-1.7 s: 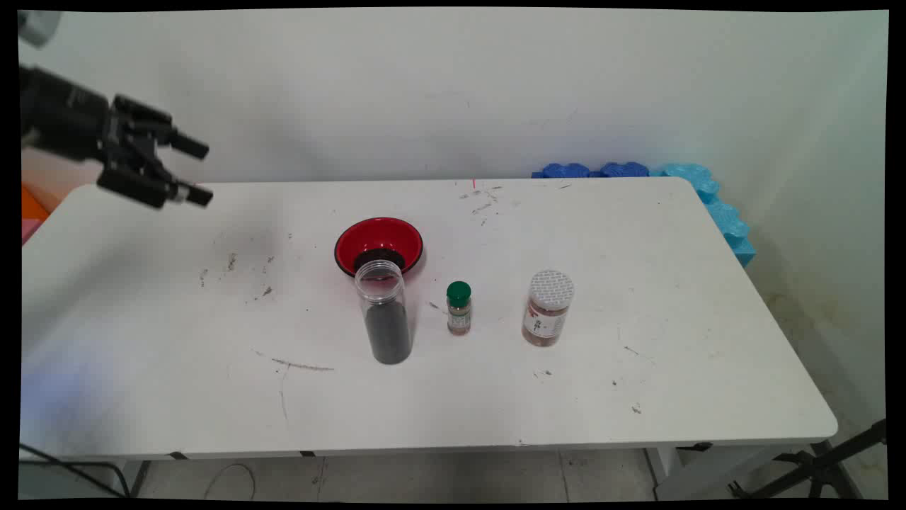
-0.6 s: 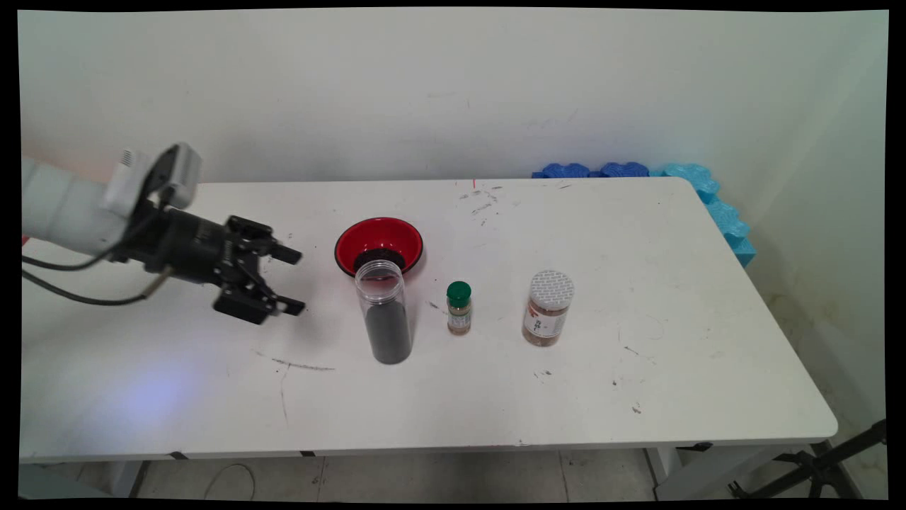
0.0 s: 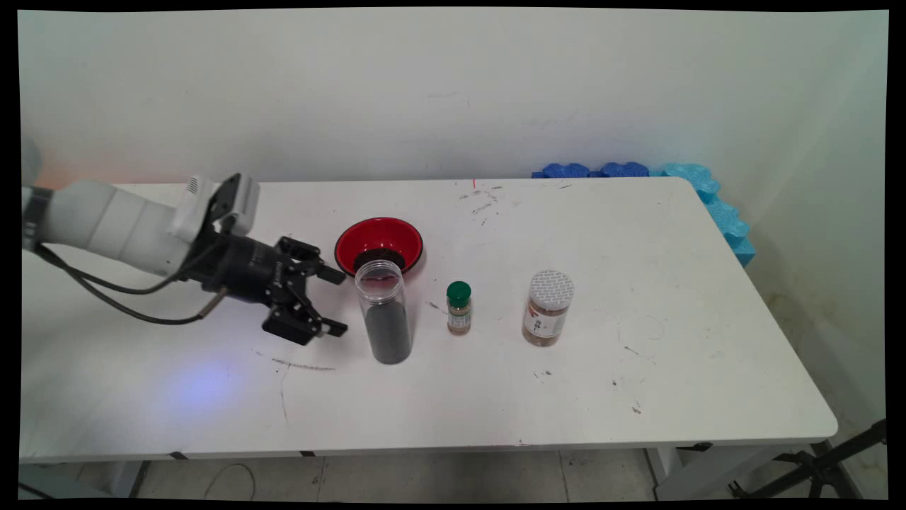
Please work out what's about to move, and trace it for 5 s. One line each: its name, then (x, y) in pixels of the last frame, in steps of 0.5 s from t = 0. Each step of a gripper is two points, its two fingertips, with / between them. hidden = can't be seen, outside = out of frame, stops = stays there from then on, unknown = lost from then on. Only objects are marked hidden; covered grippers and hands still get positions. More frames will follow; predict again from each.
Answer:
clear jar of black grains: (385, 312) (385, 312) (385, 312) (386, 304) (387, 296) (388, 285) (391, 252) (392, 226) (391, 217) (393, 215) (398, 217)
black two-finger gripper: (344, 330)/(343, 279) (365, 329)/(364, 283) (386, 329)/(386, 287) (390, 319)/(390, 281) (391, 308)/(390, 272) (393, 294)/(391, 263) (400, 252)/(395, 235) (404, 218)/(396, 213) (402, 202)/(387, 208) (402, 194)/(380, 209) (406, 190)/(382, 212)

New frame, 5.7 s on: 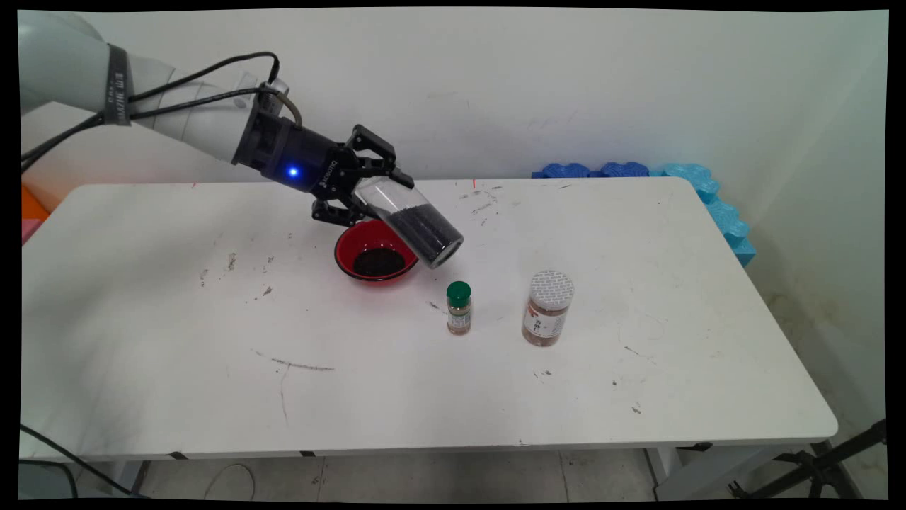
clear jar of black grains: (406, 221) (418, 216) (428, 211) (435, 204) (438, 197) (439, 190) (439, 185) (438, 181) (435, 177) (434, 173) (432, 169)
black two-finger gripper: (412, 184)/(384, 217) (419, 184)/(393, 221) (425, 183)/(406, 224) (430, 178)/(418, 222) (431, 175)/(424, 219) (429, 171)/(428, 212) (429, 170)/(428, 208) (428, 167)/(429, 204) (425, 164)/(428, 201) (424, 161)/(427, 197) (422, 157)/(426, 193)

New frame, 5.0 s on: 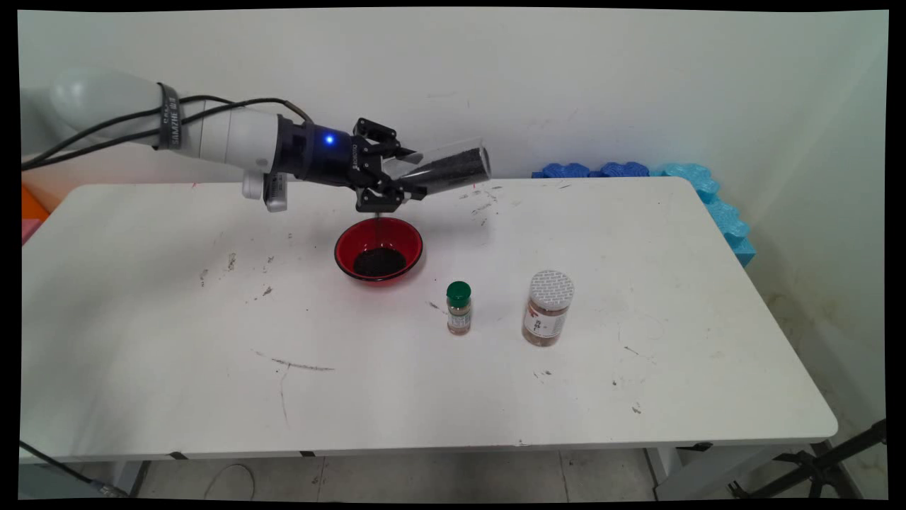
clear jar of black grains: (432, 169) (429, 166) (427, 164) (425, 165) (421, 169) (419, 175) (418, 181) (416, 186) (412, 188) (407, 178) (403, 167)
black two-finger gripper: (422, 157)/(426, 193) (420, 154)/(425, 190) (417, 153)/(423, 188) (416, 153)/(421, 189) (413, 157)/(415, 193) (411, 159)/(409, 198) (413, 160)/(403, 201) (415, 162)/(396, 200) (412, 162)/(388, 197) (410, 153)/(386, 183) (409, 145)/(386, 170)

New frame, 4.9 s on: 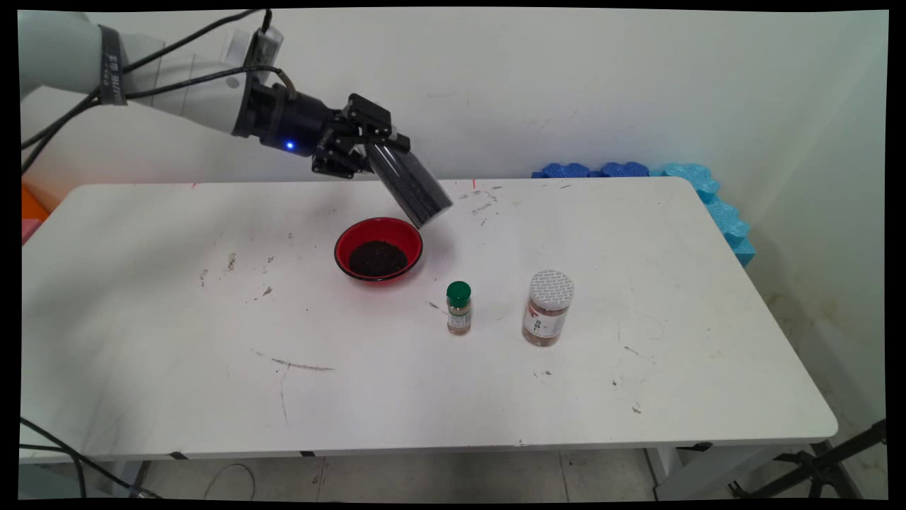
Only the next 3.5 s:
clear jar of black grains: (403, 169) (402, 159) (394, 157) (384, 162) (375, 186) (372, 220) (375, 258) (377, 296)
black two-finger gripper: (409, 146)/(385, 171) (410, 142)/(390, 158) (405, 150)/(393, 152) (394, 167)/(387, 148) (383, 195)/(380, 165) (379, 231)/(378, 198) (382, 272)/(380, 237) (385, 312)/(383, 276)

